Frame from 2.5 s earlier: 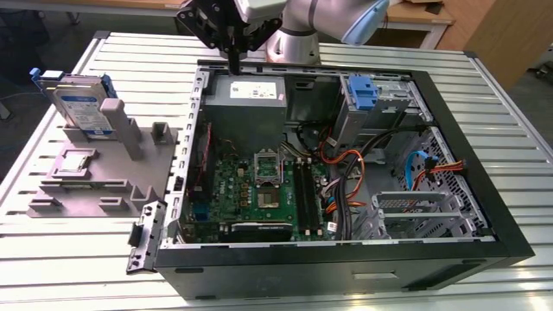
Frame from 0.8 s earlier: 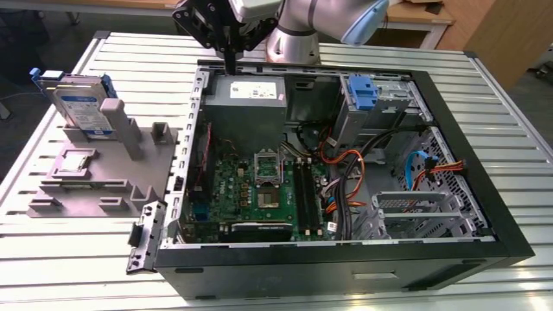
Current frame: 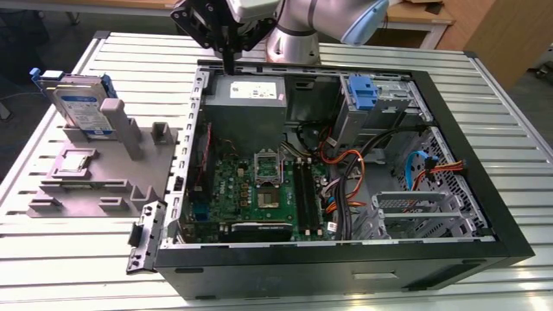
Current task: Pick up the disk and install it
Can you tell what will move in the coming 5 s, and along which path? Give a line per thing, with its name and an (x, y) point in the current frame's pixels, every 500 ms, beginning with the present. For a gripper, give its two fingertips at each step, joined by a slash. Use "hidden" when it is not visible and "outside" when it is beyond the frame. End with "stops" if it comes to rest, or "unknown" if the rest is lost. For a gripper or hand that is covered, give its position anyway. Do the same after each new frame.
gripper: (232, 73)/(232, 73) (232, 73)/(232, 73) (231, 74)/(231, 74) (229, 74)/(228, 74) (225, 74)/(225, 74) (223, 74)/(223, 74) (221, 74)/(221, 74) (220, 74)/(220, 74) stops

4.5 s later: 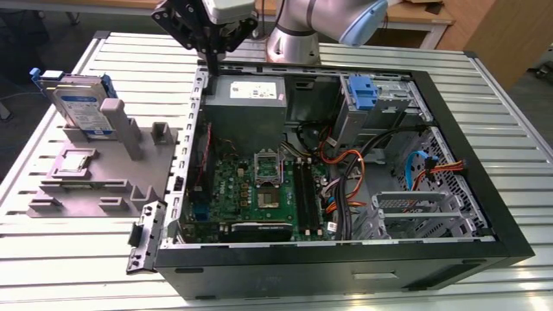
gripper: (217, 74)/(217, 74) (215, 74)/(215, 74) (214, 74)/(214, 74) (212, 75)/(212, 75) (210, 75)/(210, 75) (209, 75)/(209, 75) stops

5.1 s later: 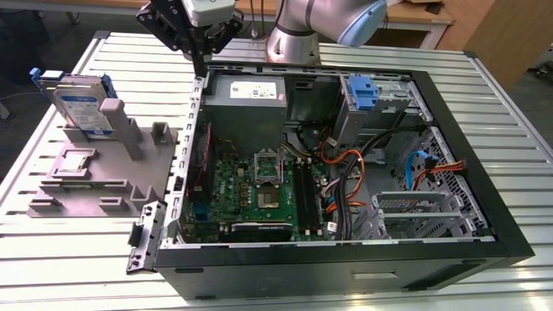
gripper: (204, 76)/(204, 76) (203, 76)/(203, 76) (202, 76)/(202, 76) (200, 77)/(200, 77) (199, 77)/(199, 77) (199, 77)/(199, 77) (198, 77)/(198, 77) (197, 77)/(197, 77) stops

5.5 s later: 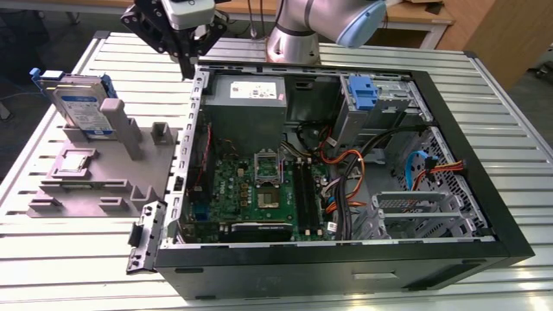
gripper: (192, 78)/(192, 78) (191, 78)/(191, 78) (190, 78)/(189, 78) (188, 78)/(188, 78) (186, 78)/(186, 78) (185, 78)/(185, 78) (184, 78)/(184, 78) stops

